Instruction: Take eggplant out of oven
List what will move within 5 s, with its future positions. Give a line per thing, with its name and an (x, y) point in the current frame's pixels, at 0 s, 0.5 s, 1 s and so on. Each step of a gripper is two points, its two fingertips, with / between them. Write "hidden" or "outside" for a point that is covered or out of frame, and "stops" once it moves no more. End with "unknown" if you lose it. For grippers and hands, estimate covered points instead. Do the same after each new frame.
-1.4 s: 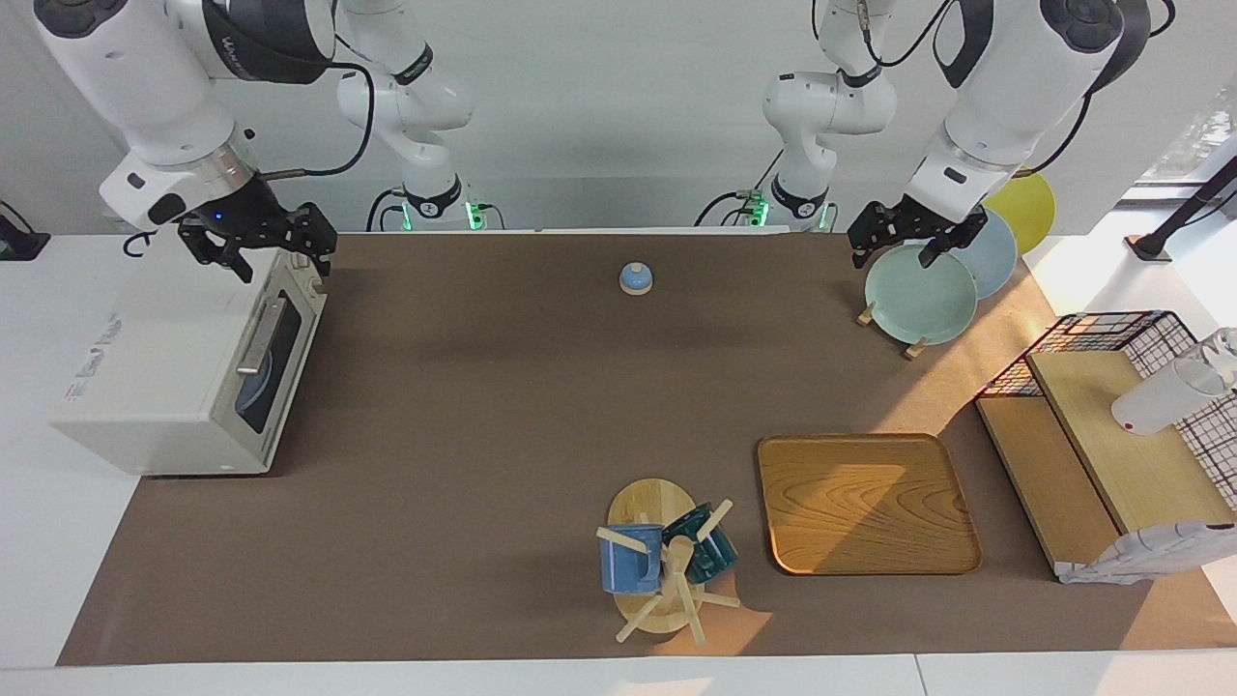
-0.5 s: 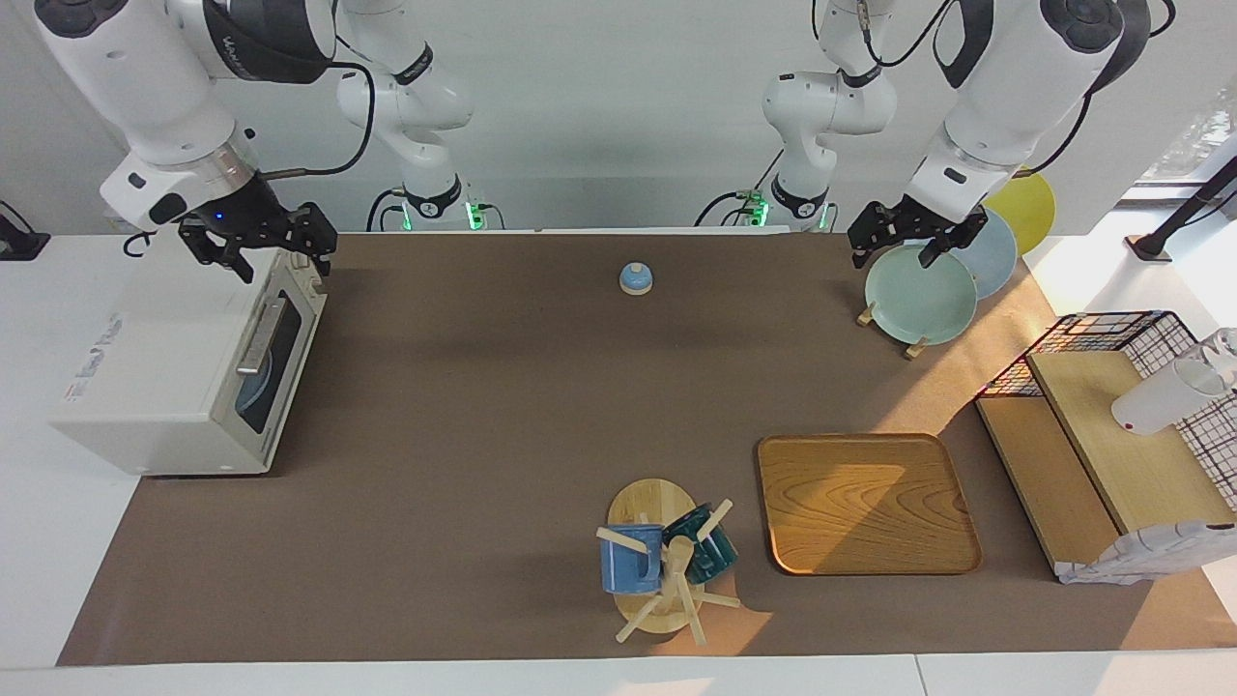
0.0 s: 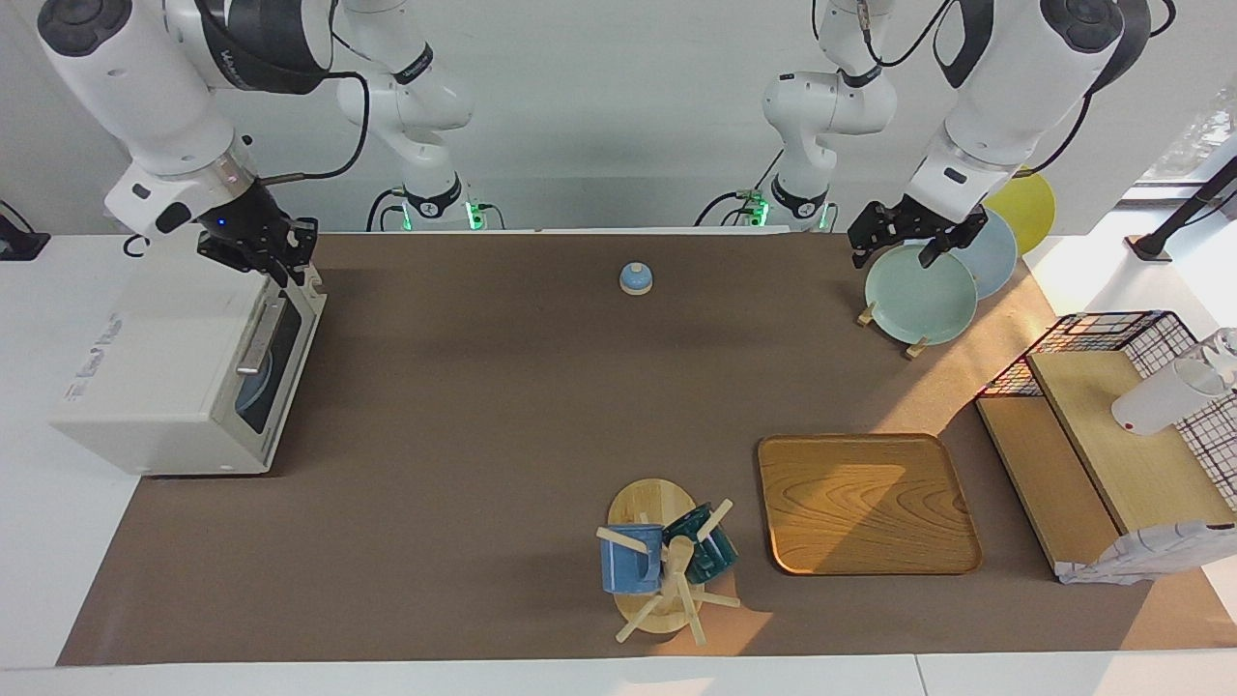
oven door with glass window: (276, 363) (276, 363) (276, 363) (278, 364) (289, 366) (302, 371) (322, 381) (333, 387) stops
dark purple eggplant: hidden hidden hidden hidden hidden (219, 392) (236, 386) (271, 376) (288, 371) stops
robot's right gripper: (284, 283)/(300, 281) (266, 305)/(266, 305) (257, 322)/(257, 322) (257, 326)/(257, 326) (306, 339)/(307, 339) (341, 352)/(342, 352) (380, 377)/(381, 377) (393, 380)/(393, 380) (393, 367)/(397, 367) (315, 354)/(365, 352) (334, 361)/(359, 359)

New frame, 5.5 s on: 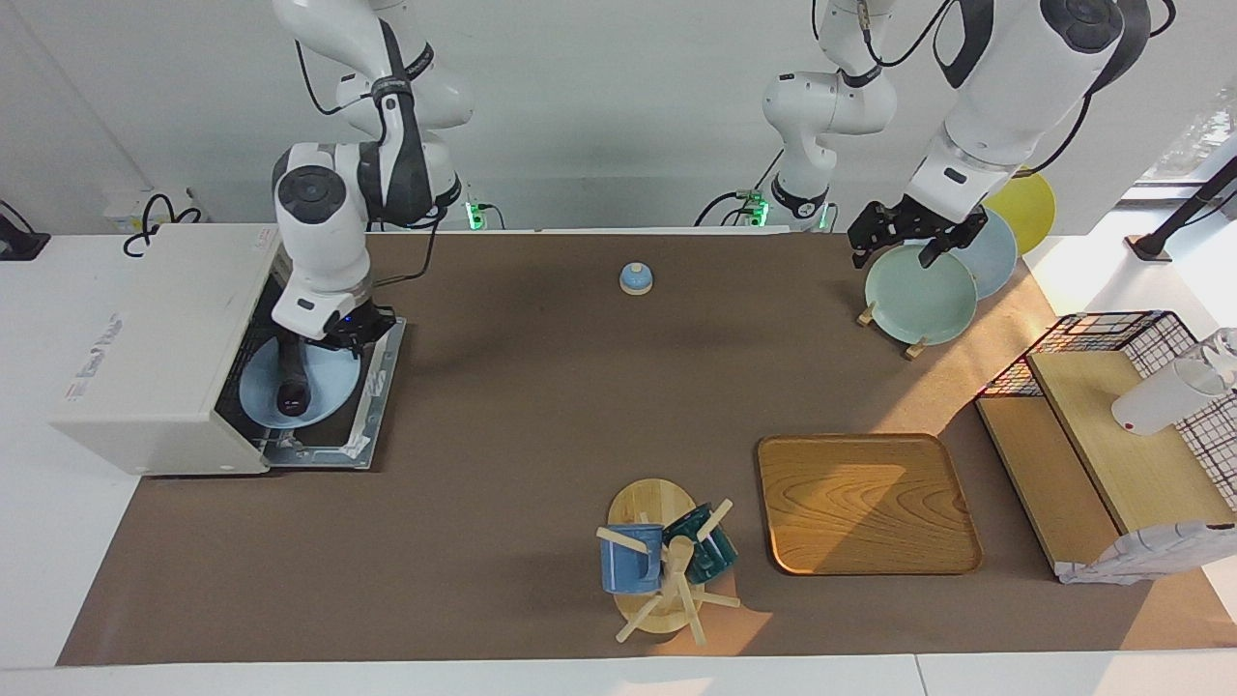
oven door with glass window: (338, 391) (338, 391) (338, 391) (338, 391) (338, 391) (338, 391) (338, 391) (333, 386) (304, 372) (279, 363) (276, 363)
light blue plate: (300, 379) (469, 354) (617, 367) (647, 387) stops
dark purple eggplant: (292, 375) (445, 357) (592, 369) (636, 380) (633, 385) (630, 389) (630, 389) (630, 389) (630, 389) (635, 391) (671, 406)
robot's left gripper: (862, 263)/(923, 262) (862, 263)/(923, 262) (865, 264)/(927, 262) (873, 265)/(933, 262) (882, 271)/(942, 267) (821, 315)/(877, 308) (673, 382)/(727, 381) (613, 399)/(663, 402) (618, 400)/(664, 404) (626, 401)/(654, 404) (642, 409)/(663, 410)
robot's right gripper: (355, 356)/(358, 355) (536, 332)/(537, 332) (679, 348)/(680, 348) (699, 371)/(706, 369) (615, 382)/(618, 381) (464, 386)/(464, 386) (411, 389)/(412, 389) (393, 389)/(393, 389) (339, 353)/(340, 353) (276, 325)/(277, 325) (280, 284)/(317, 279)

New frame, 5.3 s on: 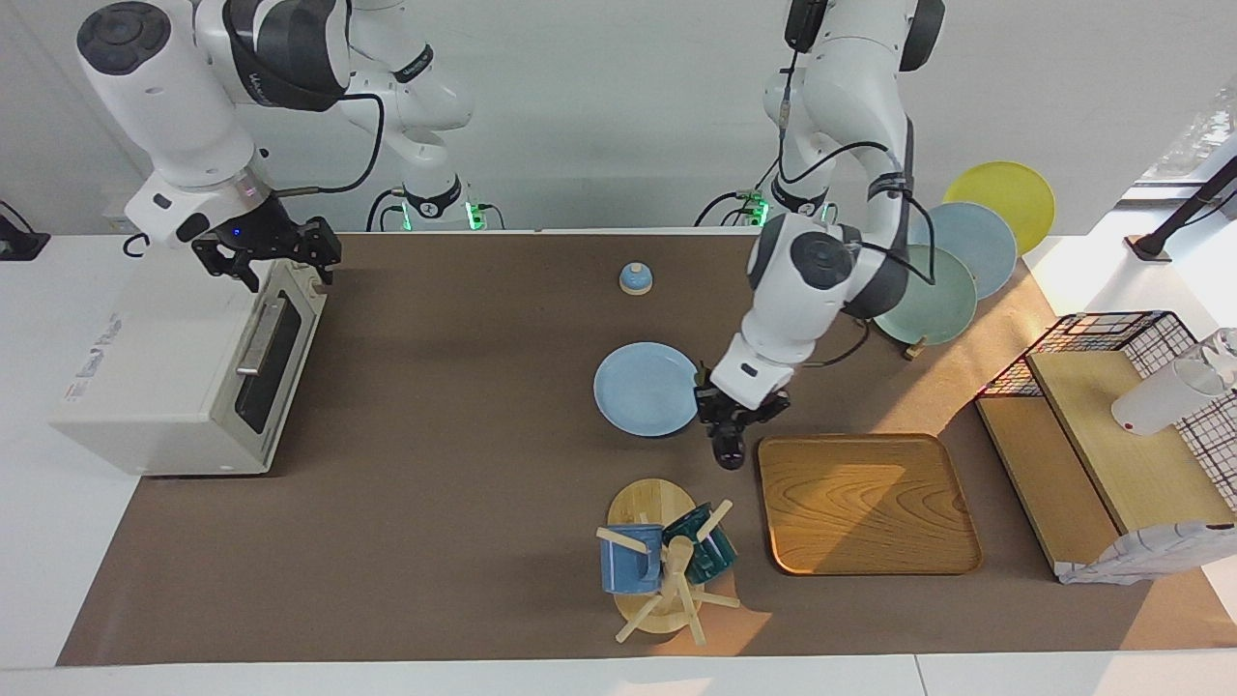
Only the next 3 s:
dark purple eggplant: (721, 425) (838, 472) (865, 499) stops
robot's left gripper: (712, 433)/(735, 433) (850, 492)/(871, 491) (857, 503)/(879, 503) (850, 496)/(903, 496) (887, 423)/(947, 424) (911, 298)/(973, 298) (896, 274)/(956, 272)
robot's right gripper: (259, 287)/(325, 280) (281, 293)/(351, 288) (265, 281)/(335, 280) stops

